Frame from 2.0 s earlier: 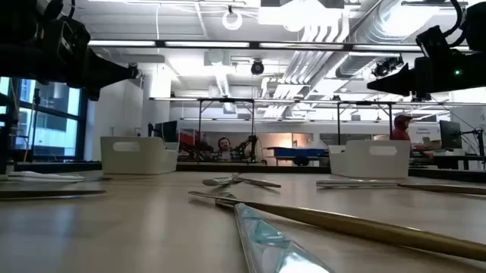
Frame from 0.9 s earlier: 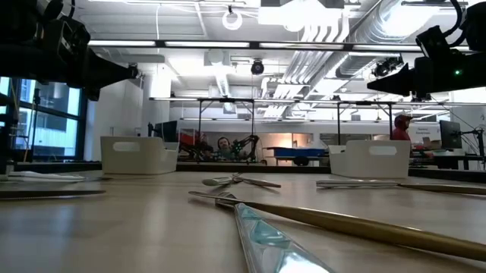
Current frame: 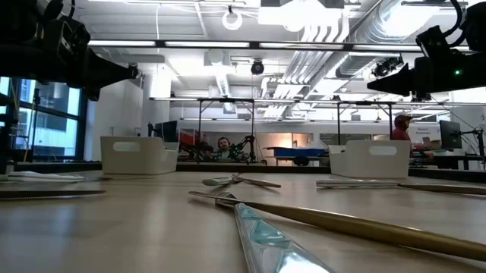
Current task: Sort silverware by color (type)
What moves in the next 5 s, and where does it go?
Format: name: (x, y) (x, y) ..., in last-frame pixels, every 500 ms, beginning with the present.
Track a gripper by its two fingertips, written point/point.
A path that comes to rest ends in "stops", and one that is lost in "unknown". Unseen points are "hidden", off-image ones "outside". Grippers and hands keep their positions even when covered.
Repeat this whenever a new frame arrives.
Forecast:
silver knife: (358, 184) (358, 184) (358, 184) (358, 184) (358, 184) (358, 184) (358, 184) (357, 183) (348, 172) (360, 130) (443, 74)
robot's left gripper: (132, 74)/(132, 74) (132, 74)/(132, 74) (132, 74)/(132, 74) (131, 73)/(131, 73) (132, 78)/(132, 78) (134, 87)/(134, 87) stops
robot's right gripper: (368, 88)/(368, 88) (369, 88)/(369, 88) (369, 88)/(369, 88) (366, 63)/(366, 63) (344, 95)/(344, 95) (349, 146)/(347, 147) (366, 182)/(358, 182) (368, 197)/(361, 195) (359, 190)/(358, 190) (330, 117)/(330, 117) (467, 57)/(468, 58)

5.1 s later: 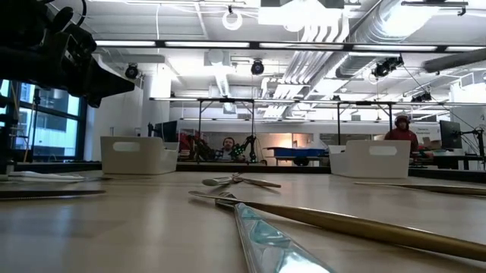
silver knife: (465, 58) (481, 67) hidden hidden hidden hidden hidden hidden hidden hidden hidden
robot's right gripper: outside outside outside outside outside outside outside outside outside outside (341, 140)/(341, 140)

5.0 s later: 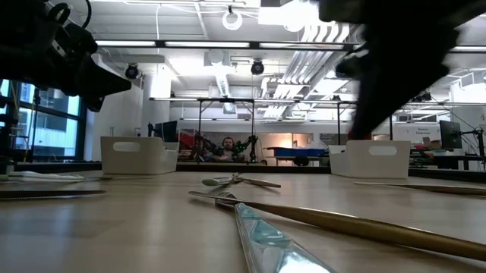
slim gold utensil: (257, 182) (257, 182) (257, 182) (258, 182) (258, 182) (261, 182) (271, 181) (290, 168) (324, 132) (354, 125) (374, 142)
robot's left gripper: (130, 86)/(130, 86) (134, 90)/(134, 90) (136, 91)/(136, 91) (137, 107)/(137, 107) (137, 110)/(137, 110) (137, 109)/(137, 109) stops
robot's right gripper: (341, 140)/(341, 140) (256, 146)/(256, 146) (247, 157)/(255, 160) (250, 183)/(259, 184) (237, 163)/(245, 165) (245, 190)/(253, 190) (256, 193)/(257, 193) (263, 164)/(263, 164) (314, 130)/(314, 130) (353, 128)/(353, 128) (361, 147)/(361, 147)

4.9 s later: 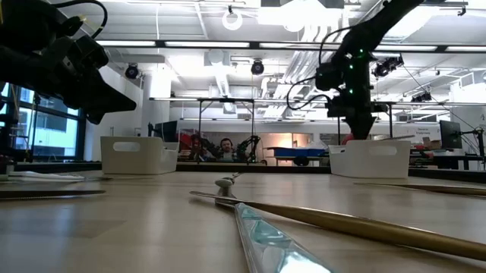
slim gold utensil: (374, 140) (374, 147) (374, 153) stops
silver utensil: (52, 176) (52, 176) (52, 176) (52, 176) (52, 176) (52, 176) (52, 176) (66, 158) (104, 102) (121, 123) (129, 132)
robot's left gripper: (135, 106)/(135, 106) (136, 106)/(136, 106) (133, 106)/(133, 106) (128, 109)/(128, 109) (78, 133)/(77, 131) (68, 166)/(66, 166) (61, 183)/(58, 185) (69, 157)/(68, 157) (115, 95)/(116, 94) (129, 126)/(130, 126) (135, 135)/(136, 135)
robot's right gripper: (361, 145)/(361, 145) (362, 150)/(362, 150) (356, 135)/(358, 134) (304, 85)/(305, 86) (298, 61)/(298, 61) (295, 47)/(295, 47) stops

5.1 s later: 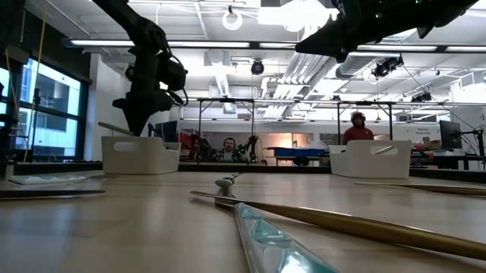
silver utensil: (131, 133) (128, 146) stops
gold knife: (351, 225) (351, 225) (351, 225) (351, 225) (351, 225) (351, 225) (351, 225) (351, 225) (363, 211) (392, 206) (388, 203)
robot's left gripper: (135, 134)/(136, 134) (133, 134)/(137, 135) (166, 106)/(166, 106) (176, 69)/(176, 69) (163, 94)/(163, 94) (168, 87)/(168, 86) stops
robot's right gripper: (295, 49)/(295, 49) (295, 49)/(295, 49) (297, 58)/(297, 58) (288, 96)/(288, 96) (309, 105)/(309, 105) (296, 113)/(296, 115) (258, 151)/(266, 157) (287, 204)/(294, 206) (327, 219)/(331, 215) (364, 201)/(366, 198) (382, 209)/(383, 204)

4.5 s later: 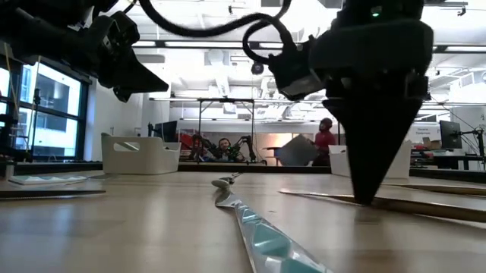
gold knife: (392, 206) (388, 203) (386, 187) (384, 123) (379, 101) (377, 117) (379, 133) (383, 138) (380, 139) (374, 144) (373, 152)
robot's right gripper: (364, 201)/(366, 198) (382, 209)/(383, 204) (375, 201)/(375, 200) (352, 111)/(352, 111) (361, 109)/(362, 109) (368, 119)/(368, 119) (371, 138)/(371, 138) (381, 137)/(381, 137) (372, 142)/(372, 142) (365, 144)/(368, 144) (328, 124)/(328, 124)

